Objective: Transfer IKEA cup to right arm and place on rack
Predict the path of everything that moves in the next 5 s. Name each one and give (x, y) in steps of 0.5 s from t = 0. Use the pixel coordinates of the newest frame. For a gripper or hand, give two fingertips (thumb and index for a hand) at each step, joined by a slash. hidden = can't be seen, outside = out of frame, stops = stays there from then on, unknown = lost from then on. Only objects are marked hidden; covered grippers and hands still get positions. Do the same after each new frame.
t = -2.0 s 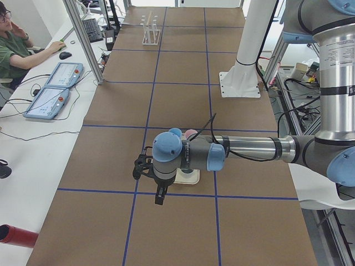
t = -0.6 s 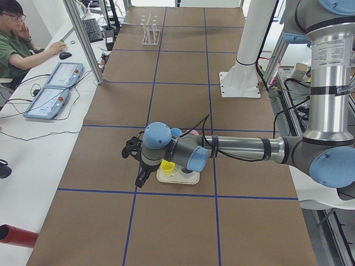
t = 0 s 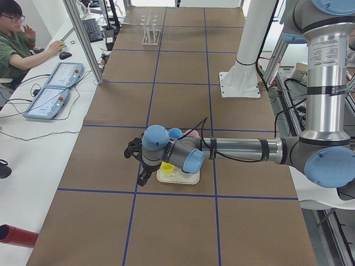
yellow cup: (168, 168) (168, 168) (168, 168) (168, 168) (166, 167) (161, 164) (157, 161) (149, 138) (142, 113) hidden hidden
hand on the left: (60, 42)/(65, 44) (55, 43)/(60, 46) (51, 44)/(55, 48) stops
hand on the right: (24, 32)/(26, 25) (33, 37)/(35, 35) (43, 41)/(45, 44) (47, 44)/(50, 48) stops
robot's left gripper: (149, 184)/(158, 167) (158, 180)/(163, 164) (162, 179)/(167, 163) (165, 176)/(168, 167) (167, 172)/(167, 172) (163, 171)/(163, 170) (154, 165)/(154, 165) (147, 145)/(147, 145) (144, 118)/(144, 118) (143, 91)/(143, 91) (150, 75)/(149, 74)
robot's right gripper: (178, 9)/(178, 5) (179, 11)/(179, 7) (179, 12)/(179, 8) (179, 12)/(179, 8) (179, 12)/(179, 8) (178, 12)/(177, 7) (177, 13)/(175, 9) (171, 20)/(166, 17) (163, 26)/(157, 23) (159, 35)/(150, 30) (164, 46)/(154, 40)

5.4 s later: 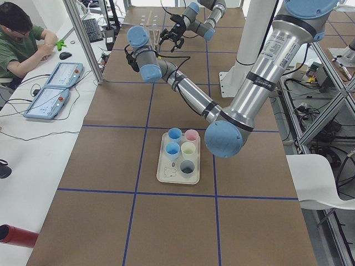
yellow cup: hidden hidden (167, 43) (168, 43) (170, 43) (171, 43) (172, 43) (172, 42) (170, 41) (163, 35) (156, 29)
hand on the right: (48, 44)/(51, 48) (48, 44)/(51, 48) (48, 44)/(51, 48) (47, 44)/(50, 48) (47, 44)/(50, 49) (39, 42)/(39, 47) (29, 40)/(26, 44) (24, 39)/(21, 43) stops
robot's left gripper: (157, 66)/(157, 65) (164, 58)/(164, 57) (170, 52)/(170, 52) (171, 52)/(171, 51) (171, 52)/(171, 51) (172, 51)/(171, 51) (172, 51)/(172, 51) (173, 52)/(169, 44) (168, 57)/(162, 42) (158, 76)/(154, 60) (152, 104)/(151, 88)
robot's right gripper: (170, 52)/(159, 45) (173, 56)/(162, 49) (173, 57)/(162, 49) (173, 56)/(162, 49) (173, 56)/(162, 48) (172, 56)/(162, 48) (171, 57)/(164, 50) (171, 57)/(164, 51) (169, 56)/(162, 49) (163, 52)/(156, 45) (157, 43)/(151, 37)

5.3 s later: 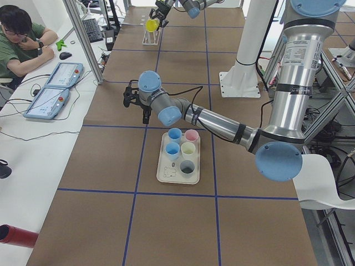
yellow cup: (152, 25) (153, 19) (155, 12) (156, 5) (156, 7) (157, 10) (157, 13) (156, 15) (155, 16) (156, 18) (156, 20)
hand on the right: (24, 39)/(19, 43) (24, 39)/(19, 43) (24, 39)/(19, 43) (24, 39)/(19, 43) (24, 39)/(19, 43) (24, 39)/(20, 43) (25, 40)/(20, 44) (25, 41)/(21, 45) (25, 41)/(21, 46) (29, 44)/(24, 49) (32, 47)/(27, 52)
robot's left gripper: (147, 118)/(149, 102) (147, 126)/(150, 110) (148, 127)/(151, 111) (148, 128)/(151, 112) (149, 129)/(152, 113) stops
robot's right gripper: (156, 33)/(150, 28) (157, 23)/(150, 17) (157, 14)/(151, 11) (155, 3)/(150, 4) (155, 3)/(150, 5) (155, 5)/(151, 8) (155, 8)/(151, 11) (155, 10)/(150, 13) stops

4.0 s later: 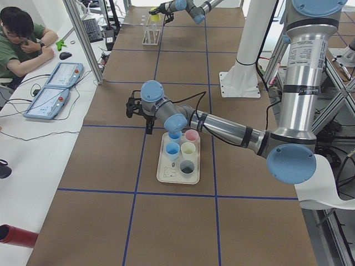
yellow cup: (155, 16) (156, 18) (156, 20) (156, 23) (156, 25) stops
hand on the left: (50, 49)/(54, 53) (50, 48)/(54, 52) (50, 47)/(54, 50) (50, 46)/(54, 49) (55, 43)/(59, 46) (58, 42)/(64, 45) (61, 43)/(67, 45) (62, 43)/(69, 44) (64, 43)/(72, 44) (62, 43)/(69, 44) (59, 44)/(66, 45)
hand on the right: (26, 42)/(21, 46) (29, 44)/(24, 49) (32, 47)/(28, 52) (36, 50)/(31, 56) stops
robot's left gripper: (150, 131)/(152, 115) (150, 131)/(152, 115) (150, 131)/(152, 115) (150, 131)/(152, 115) (150, 131)/(152, 115) (149, 131)/(152, 115) (149, 135)/(153, 119) (155, 151)/(161, 136) (166, 157)/(172, 143) (169, 160)/(174, 146) (171, 160)/(173, 153)
robot's right gripper: (154, 11)/(149, 14) (154, 11)/(149, 14) (154, 11)/(149, 14) (155, 10)/(149, 15) (155, 10)/(148, 14) (156, 13)/(149, 13) (162, 20)/(153, 14) (165, 23)/(157, 16) (169, 25)/(162, 19) stops

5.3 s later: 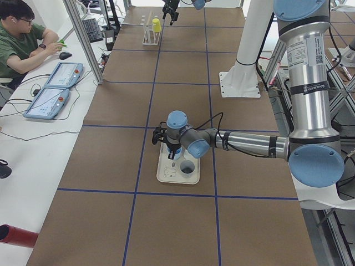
light blue cup: (174, 151) (166, 147) (158, 123) (151, 97) (151, 71) hidden hidden hidden hidden hidden hidden
hand on the left: (58, 44)/(64, 45) (55, 50)/(60, 52) (55, 50)/(60, 53) (55, 49)/(59, 53) (55, 49)/(59, 52) (54, 49)/(59, 52) (54, 48)/(59, 51) (53, 48)/(57, 48) stops
hand on the right: (34, 52)/(29, 57) (33, 52)/(29, 58) (33, 52)/(29, 58) (33, 52)/(29, 58) (33, 52)/(29, 58) (33, 52)/(29, 58) (34, 52)/(30, 57) (37, 49)/(34, 54) (43, 47)/(39, 52) (48, 45)/(45, 50) (54, 43)/(50, 47)
robot's left gripper: (172, 156)/(172, 156) (168, 153)/(168, 153) (153, 135)/(153, 135) (152, 102)/(152, 102) (154, 72)/(154, 72) (159, 58)/(158, 58) (163, 46)/(163, 46) (163, 42)/(163, 42) (166, 41)/(166, 41) (169, 41)/(169, 40) (171, 41)/(171, 41)
robot's right gripper: (170, 26)/(163, 20) (170, 26)/(163, 21) (168, 28)/(161, 23) (164, 30)/(155, 25) (165, 34)/(155, 29) (170, 41)/(158, 36) (174, 47)/(162, 42) (177, 47)/(165, 41) stops

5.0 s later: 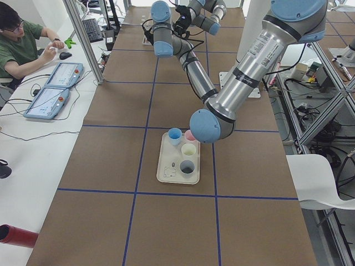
robot's left gripper: (171, 41)/(171, 41) (172, 41)/(172, 41) (173, 41)/(173, 41) (173, 41)/(173, 40) (174, 40)/(173, 40) (174, 41)/(174, 40) (174, 41)/(174, 40) (174, 40)/(174, 40) (175, 40)/(173, 37) (176, 42)/(168, 29) (171, 47)/(165, 32)
robot's right gripper: (176, 46)/(164, 39) (176, 45)/(164, 38) (176, 45)/(164, 38) (176, 46)/(164, 38) (173, 45)/(164, 39) (173, 45)/(164, 39) (173, 45)/(164, 39) (173, 45)/(164, 39) (172, 46)/(164, 39) (171, 46)/(164, 40) (168, 48)/(161, 42)

